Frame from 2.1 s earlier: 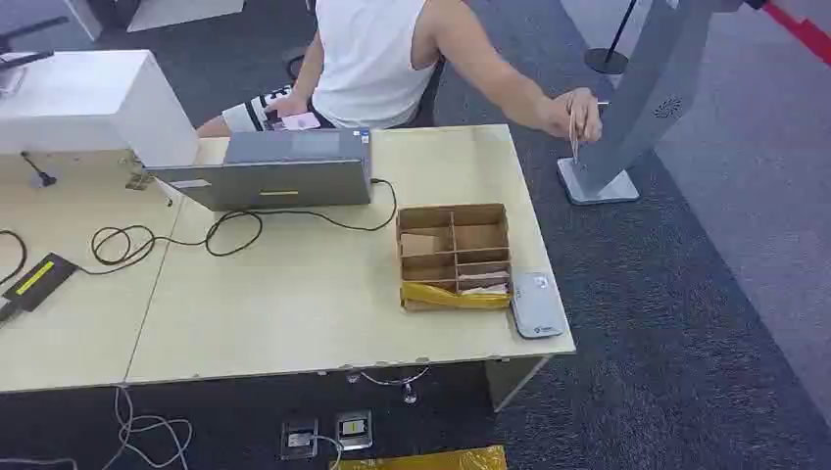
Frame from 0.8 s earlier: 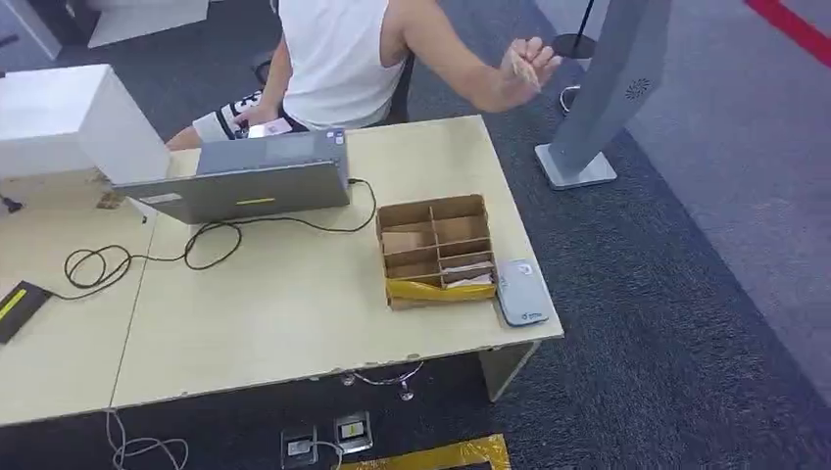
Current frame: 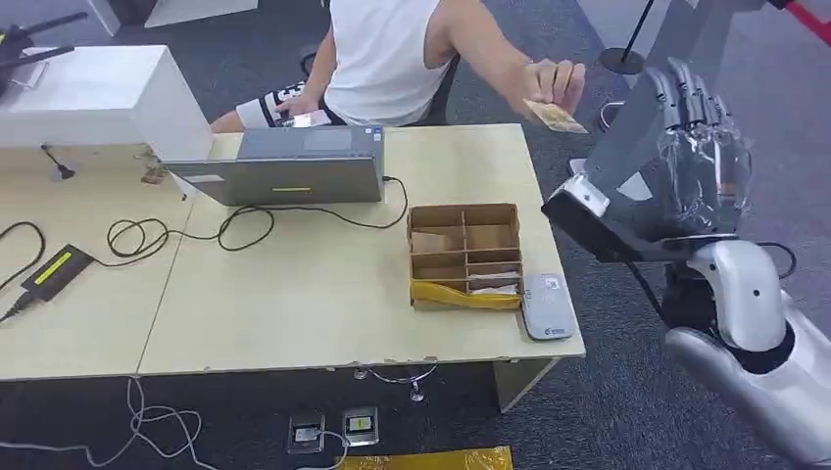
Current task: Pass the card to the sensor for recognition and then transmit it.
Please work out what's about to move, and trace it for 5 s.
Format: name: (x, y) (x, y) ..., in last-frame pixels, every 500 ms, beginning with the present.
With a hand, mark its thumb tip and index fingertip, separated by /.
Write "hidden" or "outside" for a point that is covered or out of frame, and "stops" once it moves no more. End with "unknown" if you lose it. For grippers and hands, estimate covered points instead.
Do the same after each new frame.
yellow printed card: (556, 117) (525, 179) (500, 212) (486, 200) (497, 212) (497, 212) (497, 213) (497, 212) (500, 216) (574, 251) (602, 260)
five-fingered robot hand: (605, 190)/(649, 69) (543, 226)/(559, 109) (502, 233)/(503, 146) (493, 196)/(497, 180) (498, 202)/(497, 187) (499, 203)/(497, 189) (499, 203)/(497, 190) (499, 203)/(496, 190) (501, 205)/(499, 192) (577, 251)/(575, 236) (606, 259)/(605, 244)
human hand on the right: (535, 100)/(547, 99) (503, 157)/(516, 159) (481, 189)/(493, 194) (473, 184)/(483, 193) (434, 152)/(442, 163) (417, 142)/(423, 160) (415, 157)/(421, 173) (413, 160)/(419, 174) (410, 164)/(418, 177) stops

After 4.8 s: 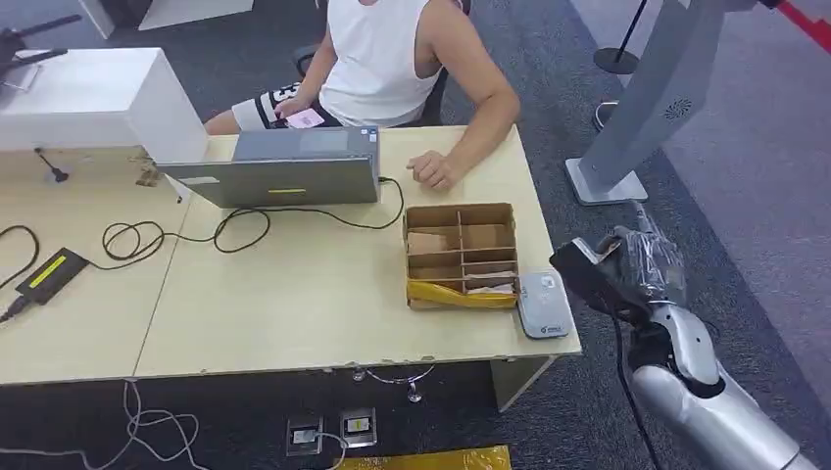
yellow printed card: (602, 257) (601, 264) (574, 275) (564, 282) (553, 289) (545, 295) (544, 294) (557, 274) (593, 199) (562, 187) (532, 176)
five-fingered robot hand: (606, 257)/(606, 241) (605, 262)/(604, 248) (575, 273)/(573, 260) (567, 282)/(565, 268) (559, 291)/(558, 276) (551, 299)/(551, 283) (550, 298)/(550, 284) (563, 278)/(564, 263) (595, 205)/(597, 185) (574, 197)/(582, 162) (554, 189)/(567, 138)
human hand on the right: (408, 166)/(415, 179) (406, 168)/(414, 180) (410, 170)/(414, 183) (419, 179)/(418, 190) (428, 189)/(422, 197) (433, 194)/(423, 201) (428, 186)/(419, 195) (430, 187)/(427, 196) (437, 185)/(445, 193) (458, 175)/(468, 182) (480, 165)/(491, 171)

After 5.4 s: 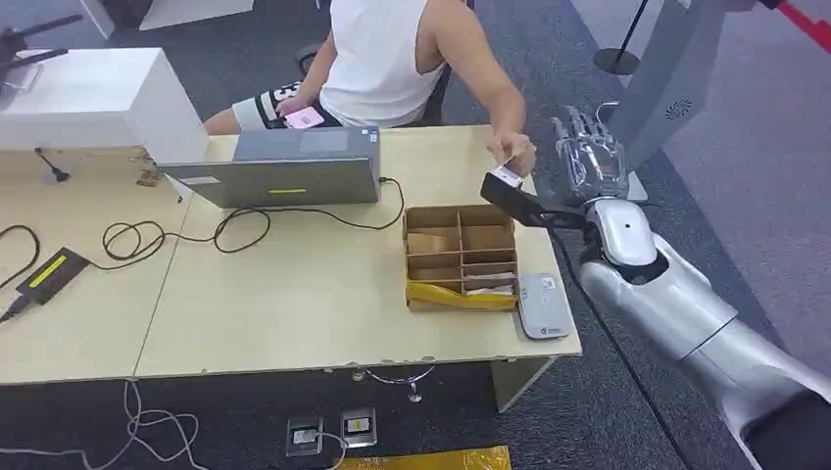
yellow printed card: (508, 166) (424, 184) (391, 191) stops
five-fingered robot hand: (538, 183)/(556, 119) (547, 187)/(565, 103) (500, 231)/(518, 138) (430, 309)/(440, 213) (454, 321)/(457, 237) (473, 329)/(473, 254) (476, 319)/(481, 245) (479, 310)/(489, 236) (466, 300)/(479, 230) (461, 300)/(473, 232) (467, 286)/(476, 252)
human hand on the right: (497, 157)/(509, 162) (456, 186)/(466, 192) (438, 198)/(449, 204) stops

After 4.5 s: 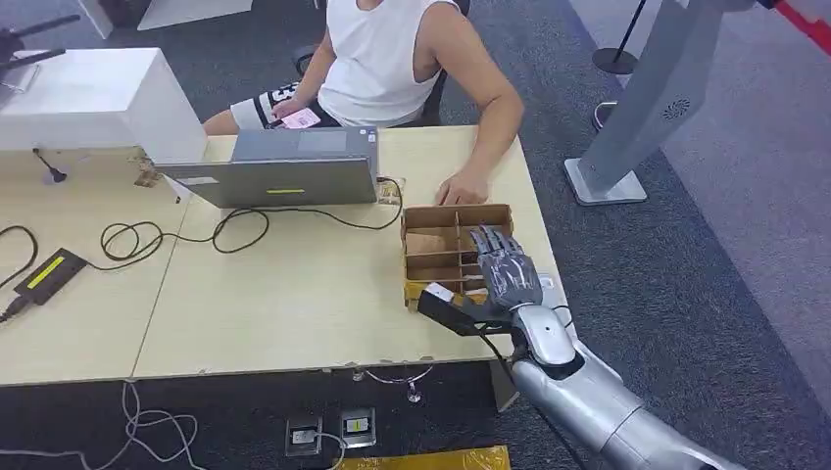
gray-brown card: (490, 277) (490, 277) (490, 278) (490, 279) (490, 279) (490, 279) (489, 279) (487, 278) (486, 278) (487, 256) (504, 204)
five-fingered robot hand: (461, 300)/(473, 232) (467, 286)/(476, 252) (467, 295)/(478, 248) (467, 305)/(480, 243) (471, 308)/(486, 241) (475, 308)/(491, 240) (478, 303)/(492, 246) (483, 296)/(491, 258) (488, 288)/(491, 270) (492, 256)/(494, 239) (513, 197)/(513, 179)
human hand on the right: (438, 200)/(447, 205) (436, 200)/(447, 205) (436, 200)/(446, 205) (436, 200)/(446, 205) (436, 200)/(445, 205) (436, 200)/(445, 205) (436, 201)/(445, 207) (435, 203)/(445, 209) (435, 205)/(444, 212) (435, 204)/(444, 211) (470, 178)/(481, 192)

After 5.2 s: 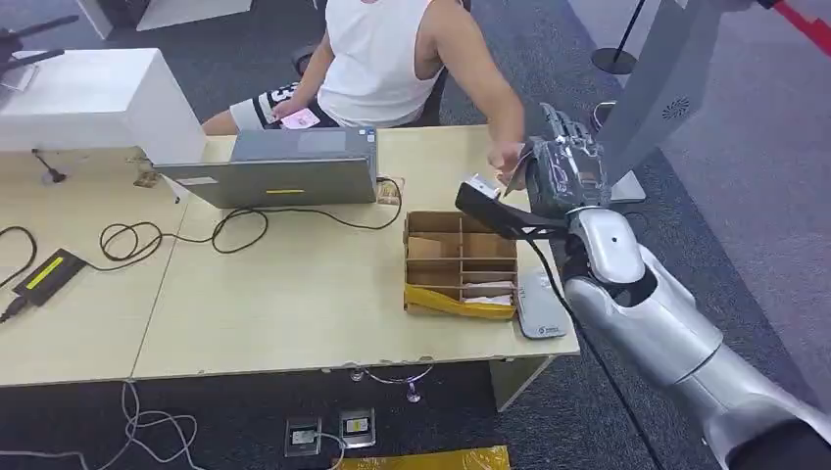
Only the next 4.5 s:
gray-brown card: (515, 175) (534, 157) (535, 156) (533, 123) (480, 175) (463, 194) (475, 216) (483, 265) (483, 276) (483, 277)
five-fingered robot hand: (526, 166)/(526, 148) (544, 149)/(548, 130) (546, 147)/(546, 129) (543, 149)/(561, 89) (537, 166)/(564, 89) (584, 175)/(635, 76) outside outside outside outside
human hand on the right: (493, 161)/(506, 180) (535, 140)/(530, 168) (538, 138)/(532, 169) (530, 127)/(542, 133) (486, 168)/(496, 180) (475, 179)/(483, 194) (485, 203)/(485, 219) (490, 253)/(477, 275) (486, 261)/(474, 281) (440, 227)/(448, 240)

